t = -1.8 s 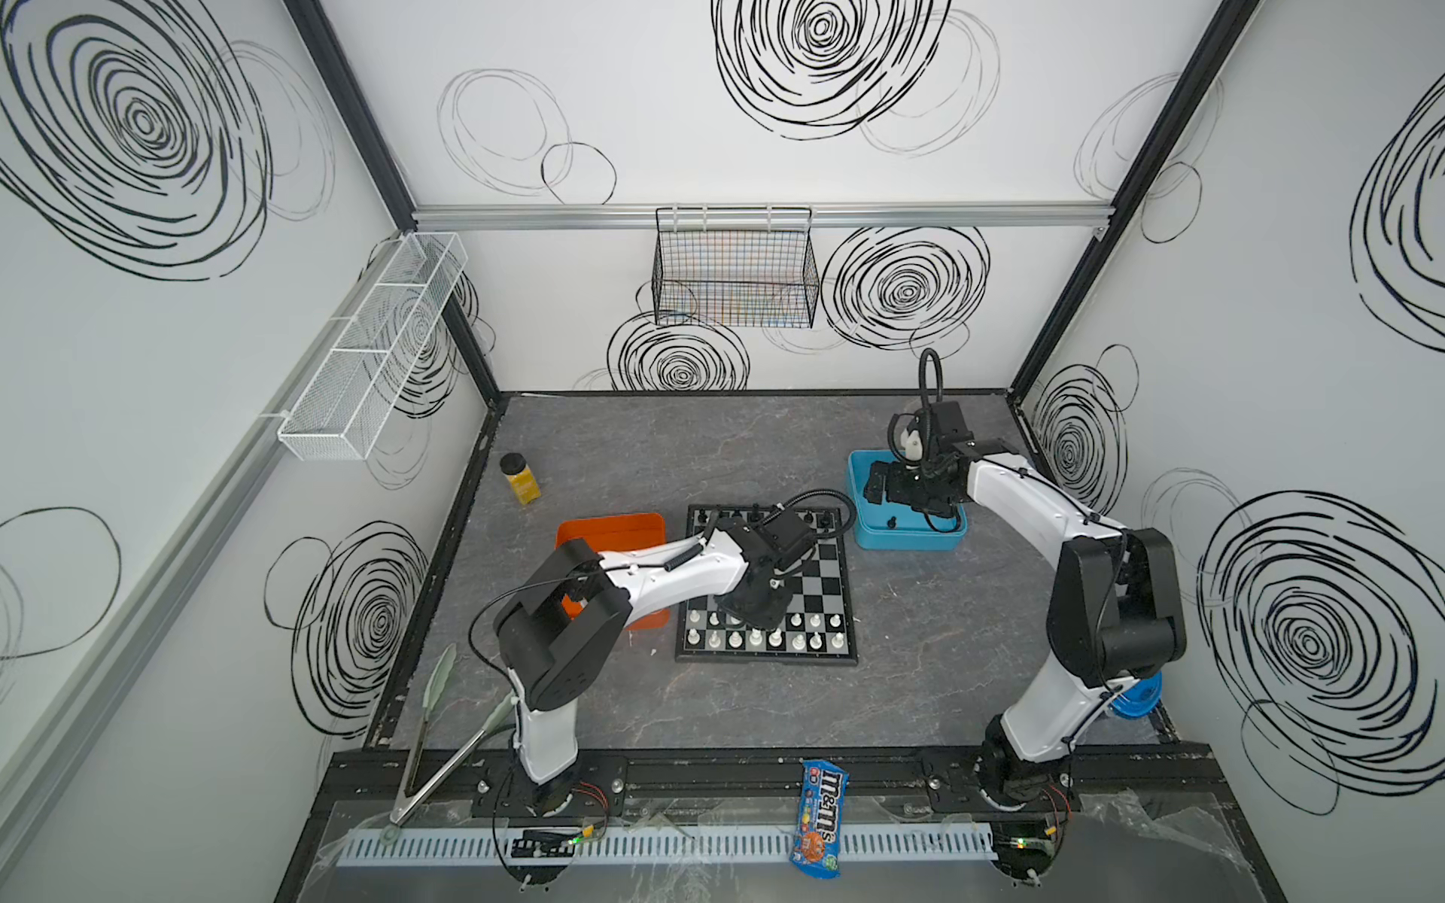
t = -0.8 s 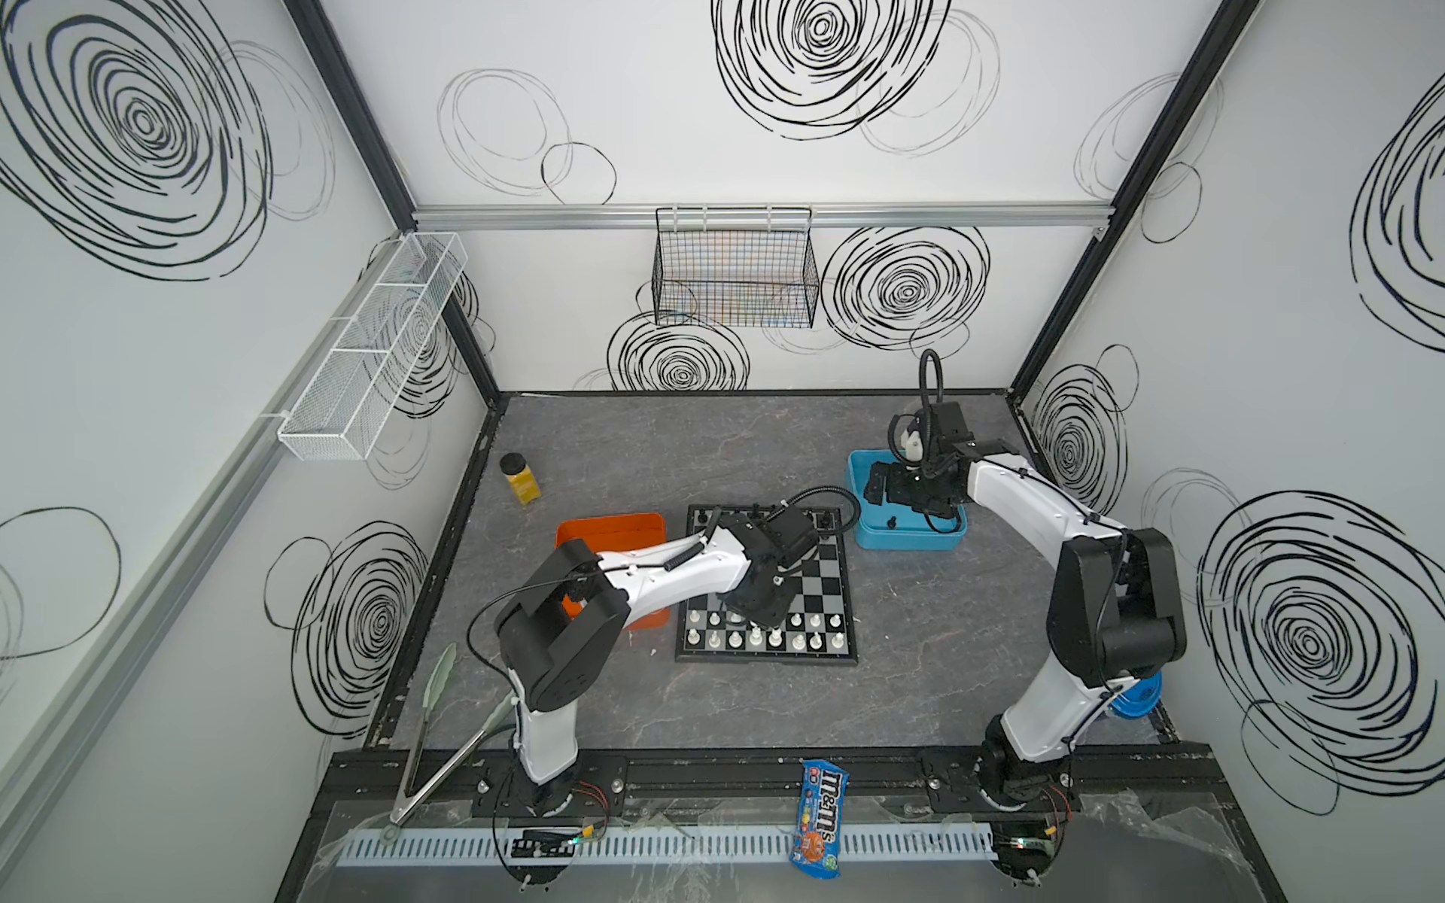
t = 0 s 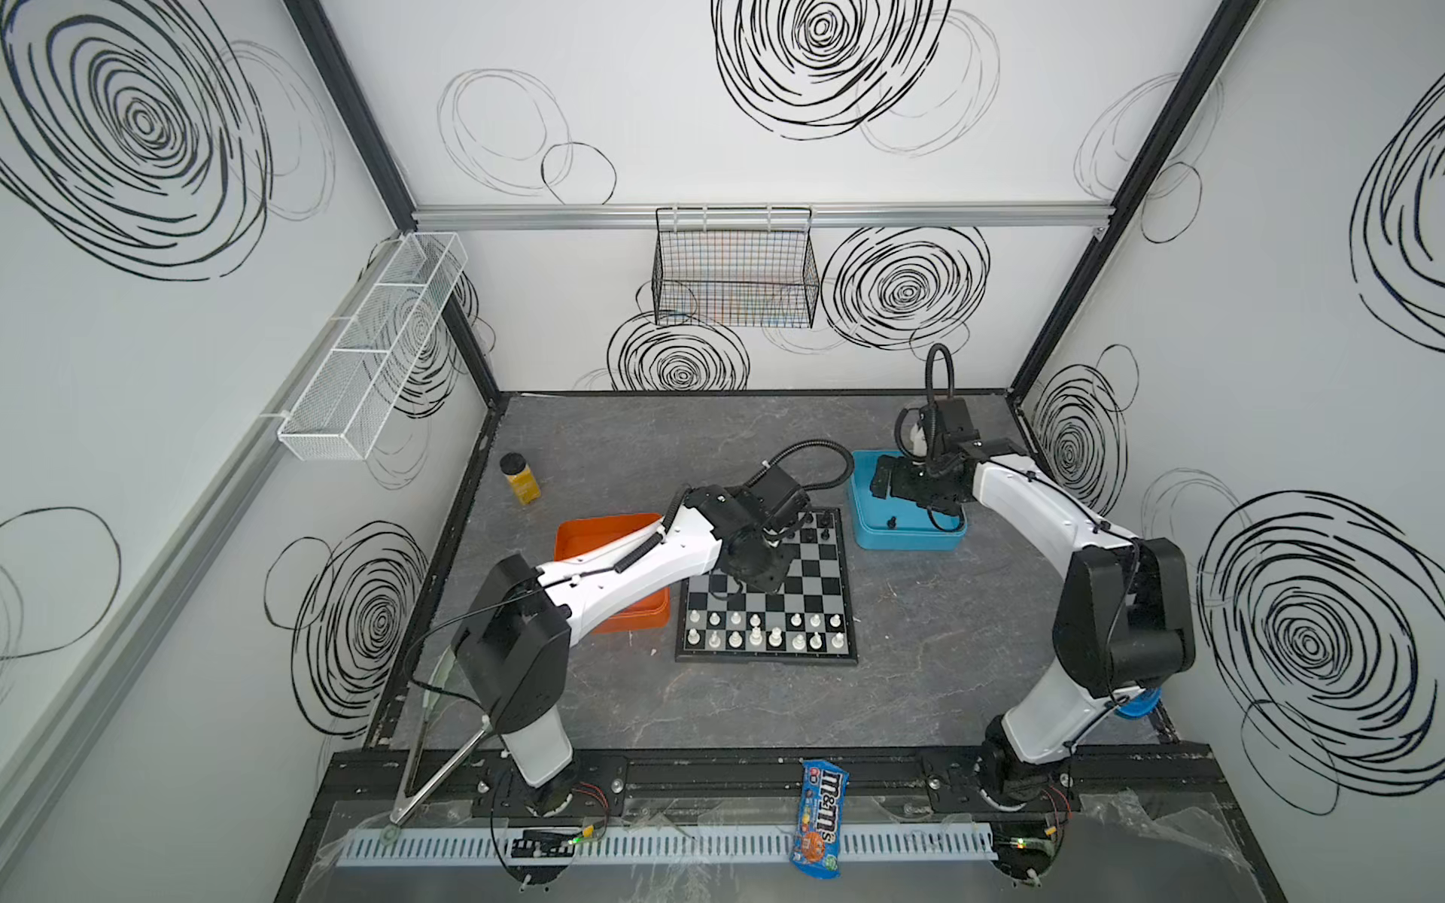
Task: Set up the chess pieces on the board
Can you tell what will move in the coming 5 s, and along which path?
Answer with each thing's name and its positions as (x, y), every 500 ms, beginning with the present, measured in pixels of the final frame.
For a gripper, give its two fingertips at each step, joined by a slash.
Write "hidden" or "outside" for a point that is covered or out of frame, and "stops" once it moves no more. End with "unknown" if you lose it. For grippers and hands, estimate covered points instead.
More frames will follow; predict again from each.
left gripper: (745, 582)/(759, 589) (734, 562)/(747, 567) (694, 496)/(706, 500) (656, 431)/(667, 435) (633, 387)/(644, 388) (624, 392)/(635, 388) stops

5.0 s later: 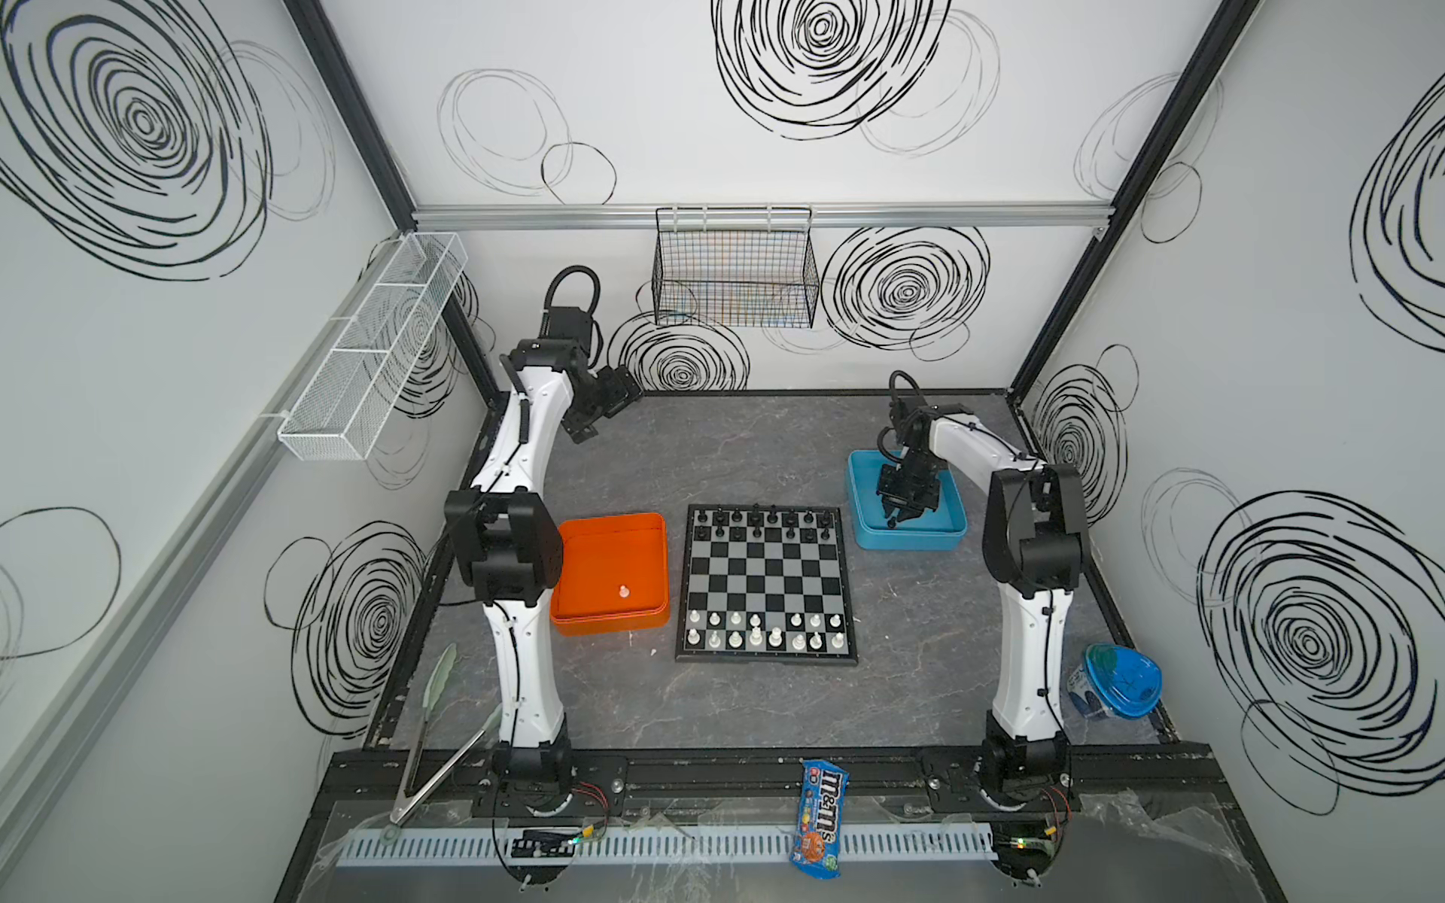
black chess pawn: (892, 521) (892, 521) (892, 520) (892, 498) (885, 481) (851, 482) (830, 490) (812, 506) (785, 515) (766, 521) (759, 526)
left gripper: (625, 402)/(637, 395) (625, 402)/(637, 395) (625, 402)/(637, 395) (625, 402)/(637, 395) (626, 403)/(637, 396) (635, 416)/(648, 411) (643, 451)/(657, 448) (654, 491)/(667, 490) (659, 506)/(673, 506) stops
right gripper: (885, 517)/(899, 519) (886, 518)/(897, 520) (887, 518)/(896, 520) (887, 495)/(896, 498) (881, 479)/(890, 481) (847, 480)/(856, 481) (825, 488)/(834, 488) (808, 504)/(817, 504) (781, 513)/(790, 513) (762, 519)/(771, 519) (754, 524)/(763, 524)

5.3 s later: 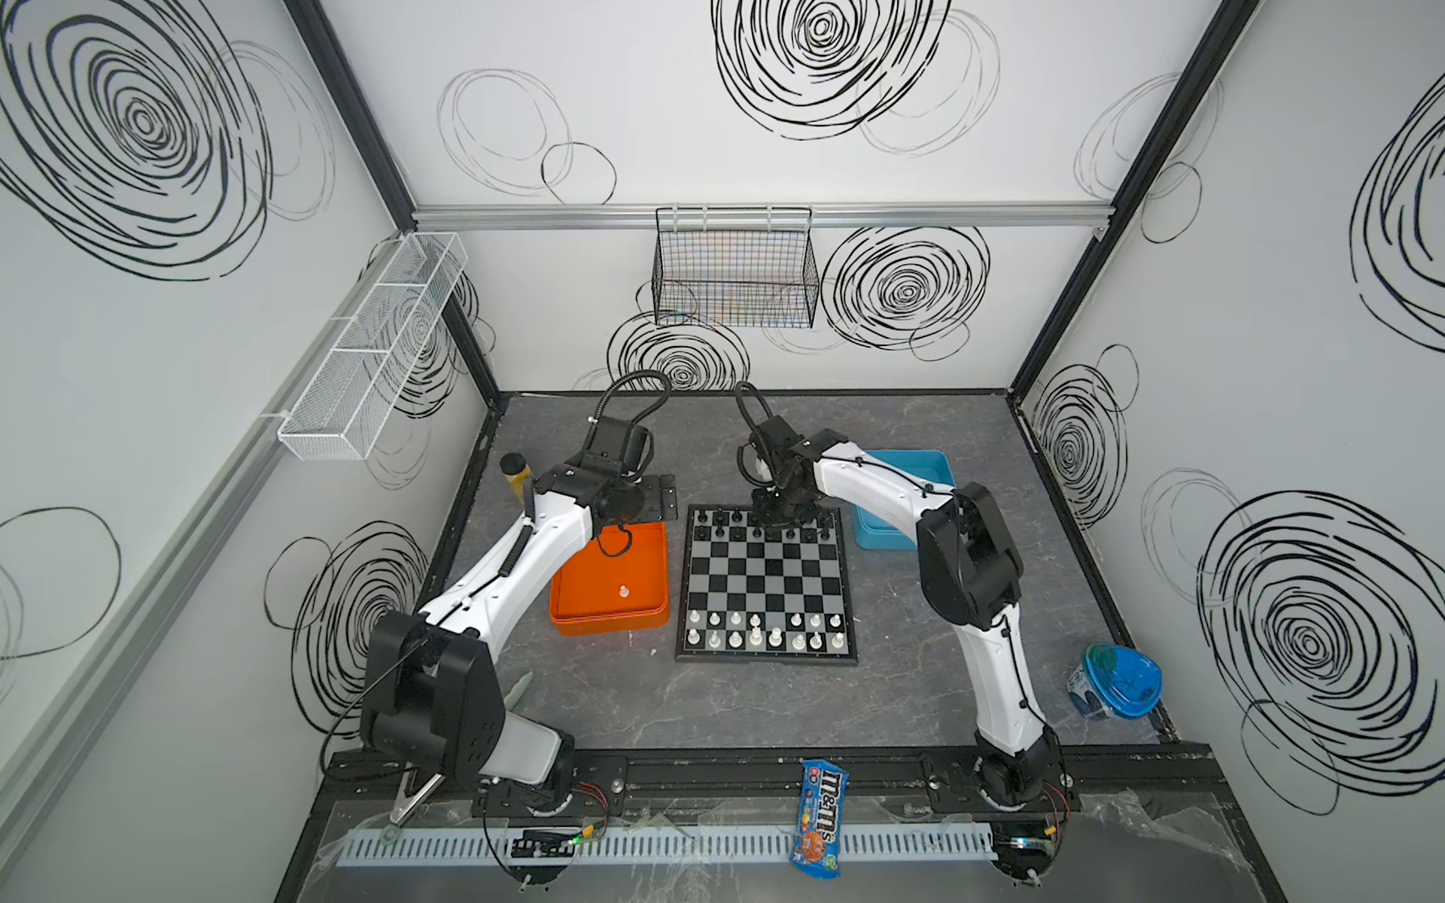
left gripper: (659, 510)/(673, 510) (659, 510)/(673, 510) (659, 511)/(673, 511) (659, 512)/(673, 512) (659, 512)/(673, 512) (659, 512)/(673, 512) (659, 512)/(673, 512) (657, 515)/(671, 515) (637, 549)/(650, 549) (629, 566)/(642, 566) (621, 583)/(634, 583)
right gripper: (752, 526)/(761, 526) (752, 527)/(761, 527) (752, 529)/(761, 529) (752, 531)/(761, 531) (752, 531)/(761, 531) (751, 529)/(761, 529) (750, 524)/(763, 524) (754, 512)/(768, 512) (768, 485)/(781, 485) (791, 481)/(805, 482) (813, 477)/(827, 479)

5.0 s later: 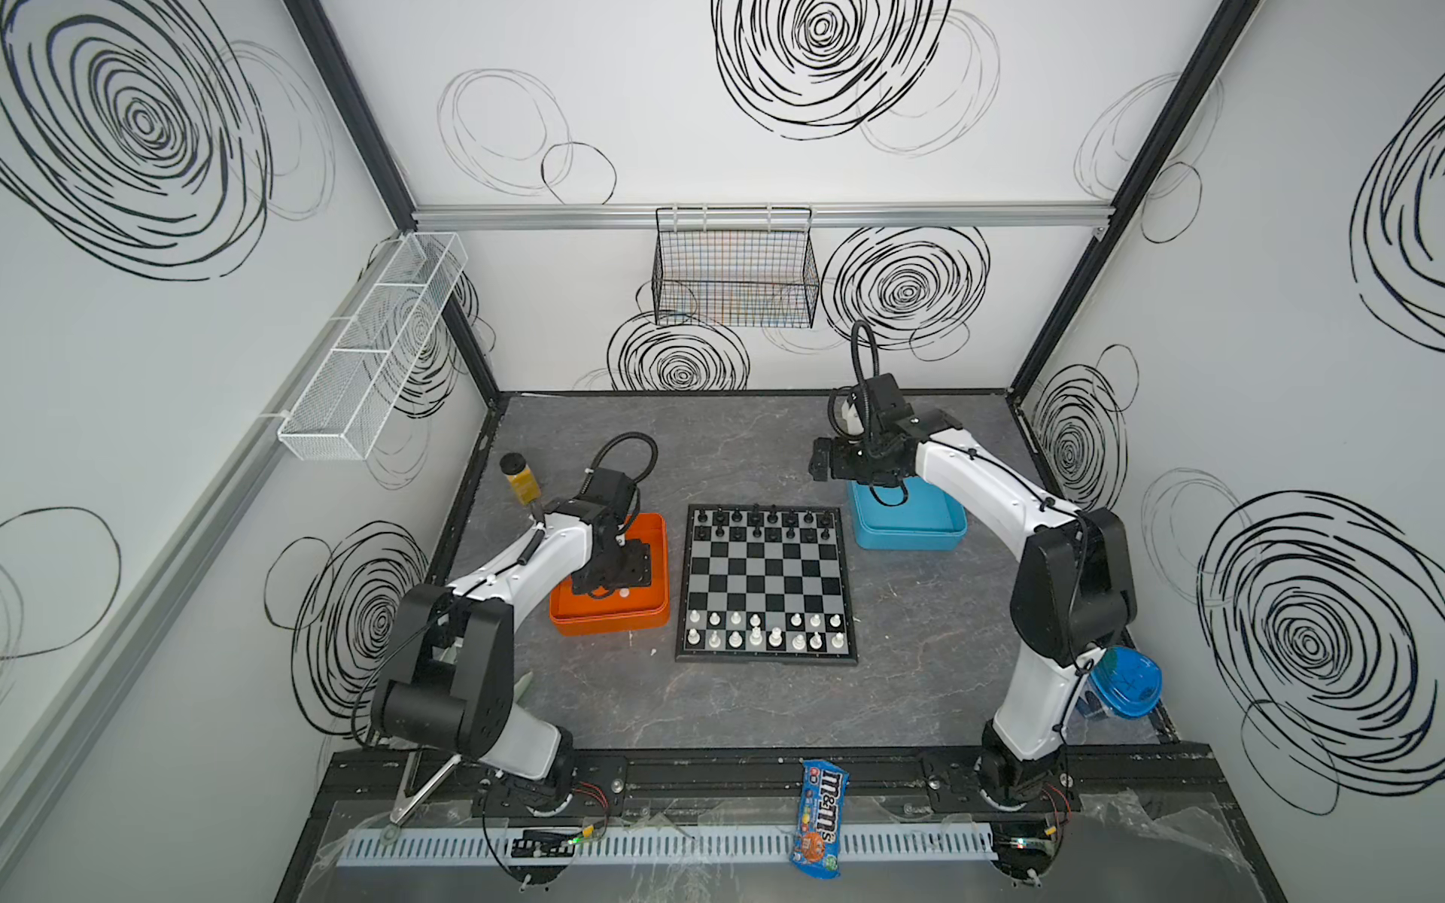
left gripper: (621, 582)/(634, 582) (616, 587)/(630, 587) (616, 589)/(630, 589) (617, 590)/(629, 590) (619, 591)/(628, 591) (622, 579)/(631, 579) (629, 548)/(638, 548) (705, 560)/(714, 564) (746, 585)/(755, 590) (769, 606)/(778, 611) (770, 611)/(779, 616)
right gripper: (813, 476)/(826, 479) (817, 481)/(831, 483) (820, 483)/(833, 485) (820, 485)/(834, 488) (822, 485)/(835, 488) (822, 484)/(835, 486) (822, 481)/(835, 483) (827, 477)/(841, 481) (838, 485)/(852, 489) (850, 492)/(864, 497) (853, 494)/(867, 499)

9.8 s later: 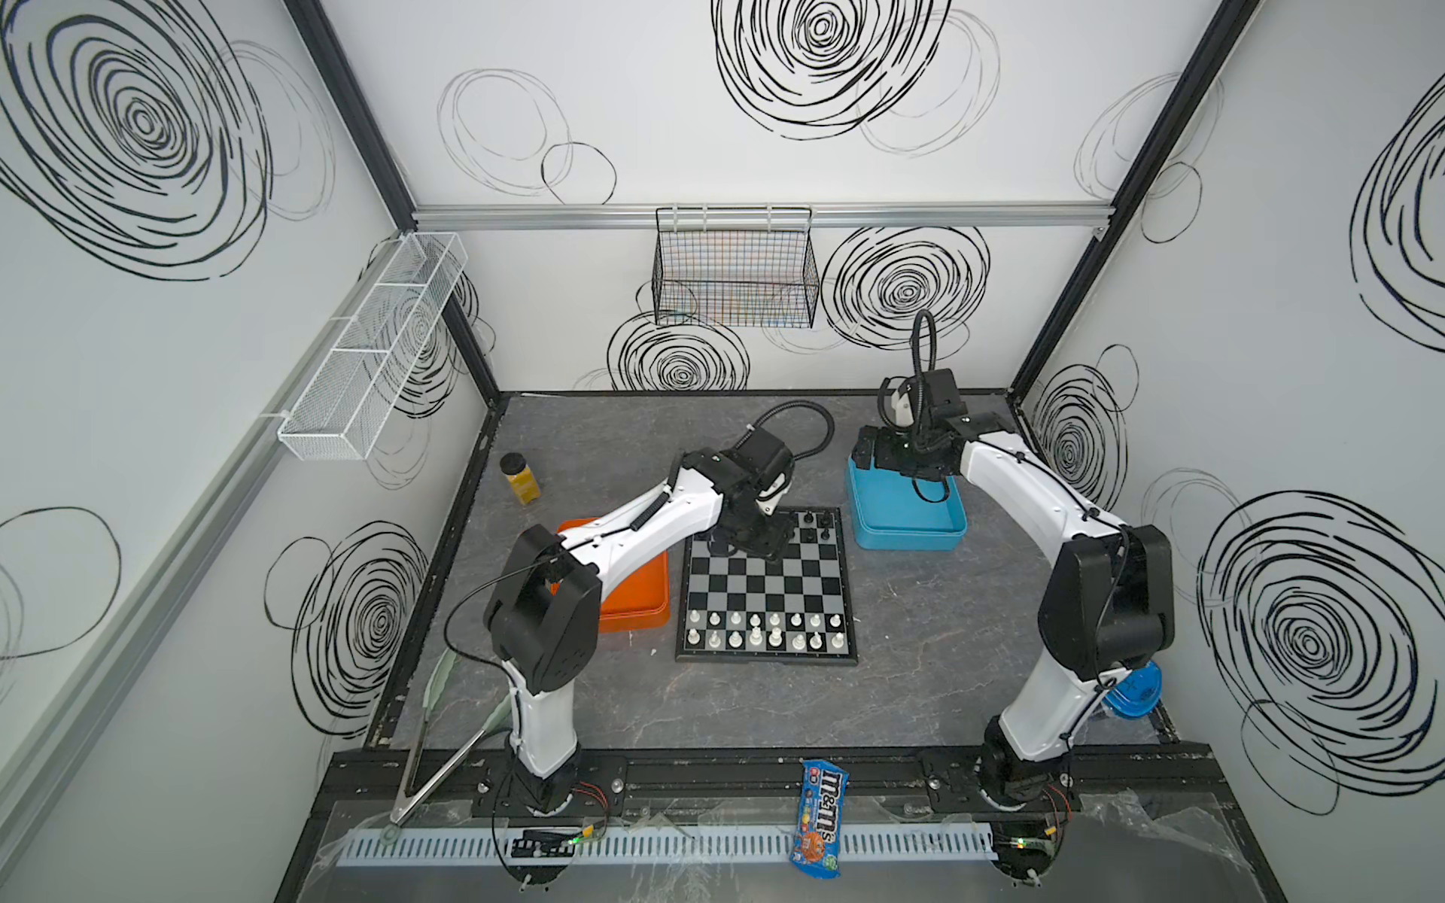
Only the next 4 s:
left gripper: (761, 551)/(774, 555) (683, 475)/(696, 476) (631, 496)/(644, 498) (622, 515)/(635, 518) (613, 517)/(627, 519) stops
right gripper: (853, 461)/(867, 465) (908, 444)/(918, 451) (931, 444)/(939, 455) (950, 455)/(955, 466) (957, 491)/(955, 505) (952, 516)/(948, 529) (942, 519)/(937, 533) stops

